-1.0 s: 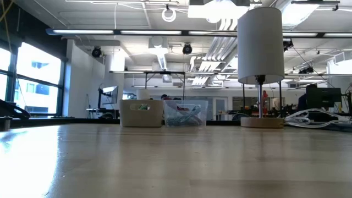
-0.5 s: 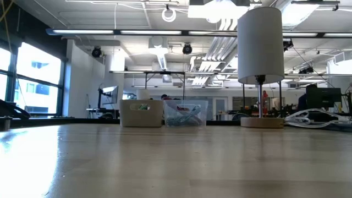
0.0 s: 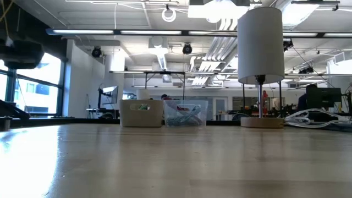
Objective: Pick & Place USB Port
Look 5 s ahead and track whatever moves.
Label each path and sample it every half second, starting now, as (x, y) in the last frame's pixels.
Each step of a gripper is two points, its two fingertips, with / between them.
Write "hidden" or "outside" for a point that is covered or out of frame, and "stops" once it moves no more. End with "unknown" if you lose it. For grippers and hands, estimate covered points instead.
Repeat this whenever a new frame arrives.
purple bundled USB cable: hidden (56, 101) (77, 95) (134, 79) (146, 71) (144, 79) (142, 91) hidden hidden hidden hidden
robot's left gripper: outside (49, 102)/(48, 102) (45, 99)/(43, 99) (138, 83)/(137, 83) (149, 68)/(149, 68) (147, 84)/(147, 84) (142, 91)/(143, 91) (139, 92)/(143, 90) (159, 33)/(159, 29) outside outside

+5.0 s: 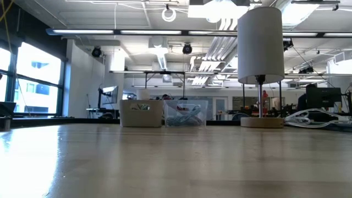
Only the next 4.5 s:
robot's left gripper: outside outside (78, 6)/(78, 6) (90, 27)/(90, 27) (96, 52)/(96, 52) (97, 63)/(97, 63) (97, 65)/(97, 65) (97, 65)/(97, 65) (97, 63)/(97, 63) (96, 60)/(96, 60)
robot's right gripper: outside outside outside (282, 2)/(282, 2) (276, 22)/(276, 22) (272, 46)/(272, 46) (270, 63)/(270, 63) (265, 61)/(265, 61) (266, 67)/(266, 67) (265, 68)/(265, 68)

